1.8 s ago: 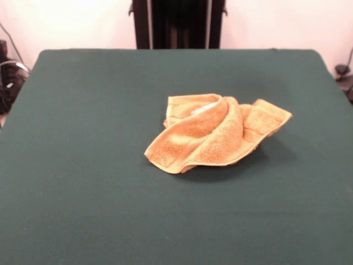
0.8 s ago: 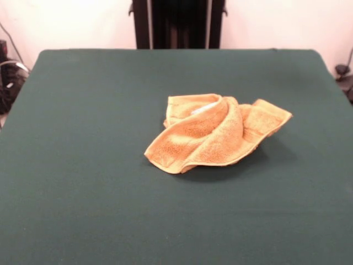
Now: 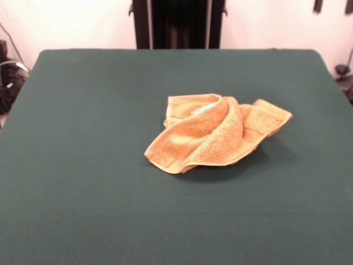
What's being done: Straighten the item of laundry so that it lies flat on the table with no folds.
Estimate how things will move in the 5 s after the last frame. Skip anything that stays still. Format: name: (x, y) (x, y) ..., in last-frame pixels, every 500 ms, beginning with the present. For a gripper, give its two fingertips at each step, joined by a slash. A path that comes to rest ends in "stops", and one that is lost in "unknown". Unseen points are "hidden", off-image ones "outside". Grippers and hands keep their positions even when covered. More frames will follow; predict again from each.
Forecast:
gripper: (345, 17)/(321, 16) (330, 58)/(308, 58) (321, 69)/(302, 68) (321, 65)/(301, 64) (323, 55)/(300, 53) (330, 44)/(304, 42) (328, 45)/(300, 43) (303, 54)/(276, 52) (290, 75)/(266, 71) (284, 91)/(262, 87) (298, 91)/(276, 88)

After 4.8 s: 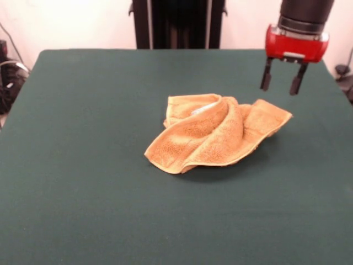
gripper: (291, 92)/(269, 89) (299, 96)/(277, 93) (295, 112)/(274, 110) (281, 124)/(260, 121) (284, 123)/(263, 121) (305, 112)/(282, 110) (306, 103)/(281, 101) (291, 106)/(266, 104) (292, 111)/(268, 109) (298, 115)/(275, 114) (293, 117)/(270, 115)

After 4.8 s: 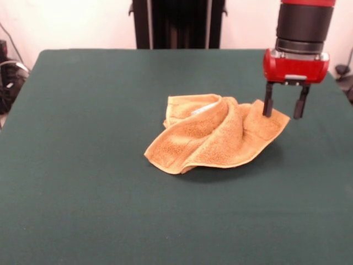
orange towel: (215, 132) (215, 132) (216, 133) (230, 136) (264, 139) (277, 141) (280, 141) (301, 133) (327, 103) (325, 110) (323, 115)
gripper: (296, 116)/(273, 115) (288, 119)/(265, 117) (272, 121)/(272, 121) (294, 113)/(294, 113) (338, 97)/(338, 97) (351, 99)/(351, 99) outside outside outside outside outside

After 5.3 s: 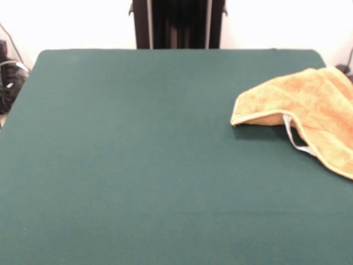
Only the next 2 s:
gripper: outside outside outside (352, 6)/(319, 9) outside/(346, 24)

